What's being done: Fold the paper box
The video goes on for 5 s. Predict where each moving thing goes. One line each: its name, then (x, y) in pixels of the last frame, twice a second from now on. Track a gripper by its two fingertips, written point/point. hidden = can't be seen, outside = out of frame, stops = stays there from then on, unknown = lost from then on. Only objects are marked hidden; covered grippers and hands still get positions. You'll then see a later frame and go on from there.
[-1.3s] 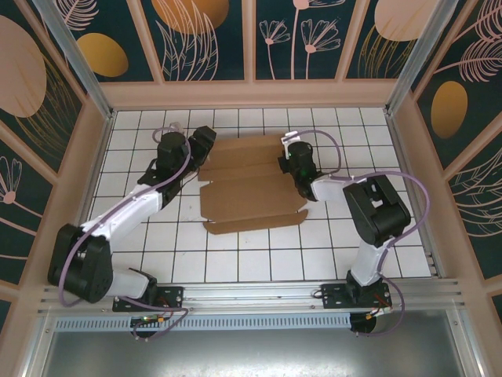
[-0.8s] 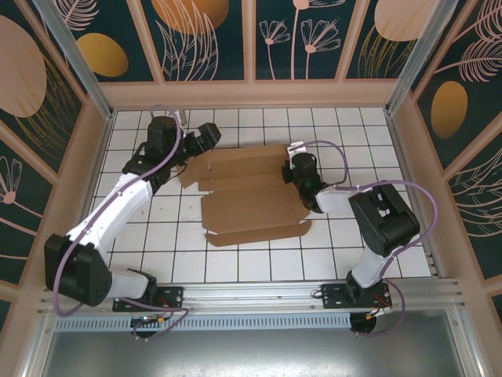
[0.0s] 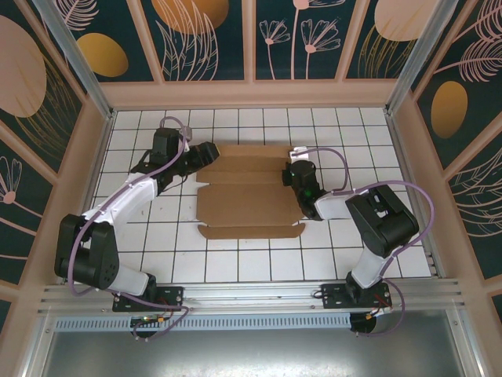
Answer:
robot's left gripper: (203, 159)/(217, 151) (214, 154)/(218, 151) (200, 158)/(207, 155) (204, 183)/(211, 181) (194, 181)/(204, 176) (200, 174)/(211, 169) (203, 171)/(212, 168) (205, 170)/(217, 167) (209, 169)/(219, 167) stops

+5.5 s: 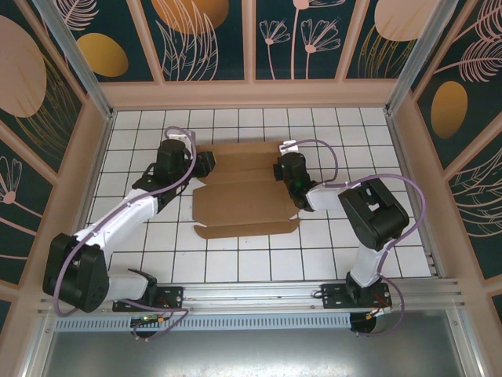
brown cardboard box: (242, 188) (242, 189) (243, 191) (246, 191) (241, 189) (240, 184) (242, 183) (243, 184) (243, 183) (241, 180) (238, 179)
robot's left gripper: (198, 156)/(210, 155) (153, 150)/(164, 145) (172, 170)/(182, 164) (179, 167)/(192, 160) (165, 177)/(174, 167) (168, 178)/(176, 169) (180, 167)/(191, 161) (183, 171)/(195, 166) (186, 169)/(200, 165) (187, 173)/(200, 170) (183, 173)/(198, 171)
robot's right gripper: (283, 158)/(285, 158) (283, 158)/(284, 158) (282, 158)/(283, 158) (282, 157)/(284, 156) (279, 156)/(281, 155) (276, 151)/(278, 150) stops

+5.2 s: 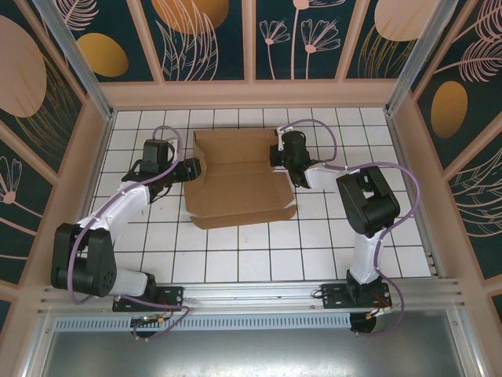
brown cardboard box: (238, 178) (238, 177) (234, 177) (231, 177) (229, 182) (231, 185) (235, 188) (237, 189) stops
robot's left gripper: (181, 168)/(197, 166) (183, 163)/(202, 161) (181, 153)/(200, 153) (188, 148)/(193, 148) (187, 152)/(188, 152) (188, 154)/(191, 154) (182, 167)/(197, 162) (179, 170)/(194, 165) (151, 156)/(163, 150) (165, 153)/(178, 151) (166, 163)/(180, 163)
robot's right gripper: (274, 149)/(276, 149) (274, 149)/(276, 149) (272, 151)/(274, 150) (272, 153)/(273, 153) (273, 158)/(274, 158) (275, 159)/(277, 159) (280, 161)/(282, 161) (283, 159)/(284, 159) stops

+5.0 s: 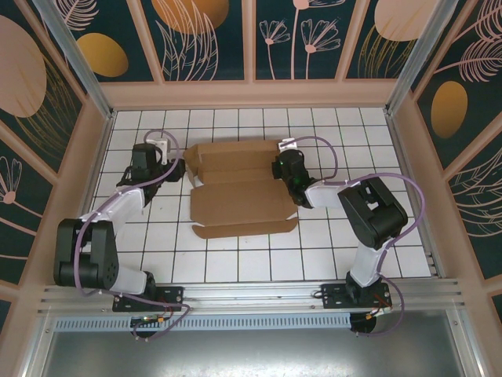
robot's left gripper: (166, 163)/(180, 163) (185, 166)/(198, 168) (193, 168)/(207, 172) (193, 159)/(199, 160) (191, 159)/(193, 159) (192, 160)/(196, 159) (191, 163)/(196, 163) (195, 161)/(195, 161) (183, 167)/(197, 164) (190, 163)/(202, 161) (182, 138)/(198, 134)

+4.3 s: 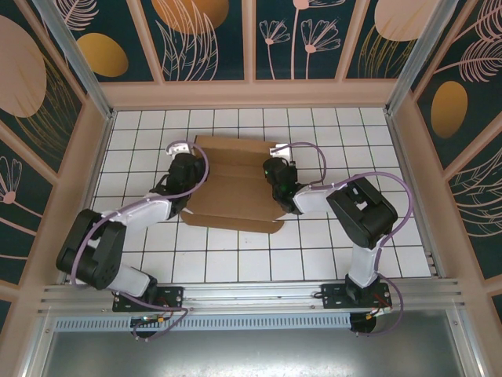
brown cardboard box: (234, 185) (232, 185) (231, 186) (231, 186) (234, 183) (236, 182) (236, 181) (236, 178) (234, 167) (231, 164) (224, 165)
robot's left gripper: (185, 163)/(201, 159) (181, 152)/(197, 149) (188, 146)/(202, 142) (189, 144)/(200, 140) (191, 143)/(201, 139) (193, 142)/(203, 138) (188, 124)/(203, 119) (181, 127)/(195, 122) (181, 125)/(195, 120) (159, 106)/(174, 100) (157, 145)/(172, 138)
robot's right gripper: (281, 159)/(283, 159) (281, 159)/(283, 159) (281, 159)/(282, 159) (272, 160)/(288, 157) (272, 146)/(272, 146) (264, 144)/(265, 144) (270, 134)/(270, 134) (276, 136)/(276, 136) (282, 127)/(282, 127) (252, 198)/(252, 198) (245, 149)/(263, 141)

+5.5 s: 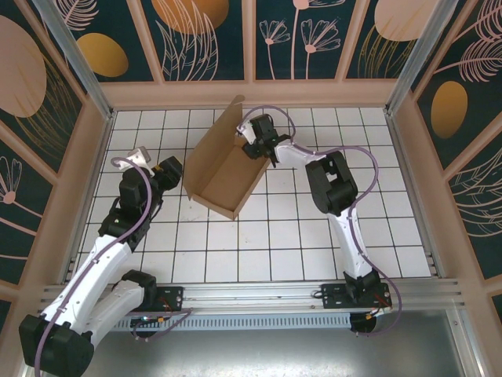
brown cardboard box: (225, 163) (222, 158) (232, 164) (247, 173) (247, 173) (247, 173) (246, 171) (245, 169) (244, 166) (245, 159) (245, 152)
robot's left gripper: (160, 166)/(174, 158) (166, 166)/(178, 159) (166, 165)/(179, 158) (173, 160)/(188, 155) (165, 156)/(181, 158) (172, 166)/(187, 172) (186, 158)/(198, 167) (194, 158)/(198, 162) (194, 152)/(194, 153) (192, 145)/(192, 145) (200, 138)/(200, 138)
robot's right gripper: (248, 148)/(256, 140) (253, 146)/(254, 144) (274, 167)/(276, 165) (291, 169)/(307, 166) (305, 145)/(321, 136) (296, 148)/(305, 134) (293, 146)/(300, 134) (292, 142)/(294, 136) (289, 143)/(289, 142) (281, 133)/(281, 133) (282, 129)/(282, 129)

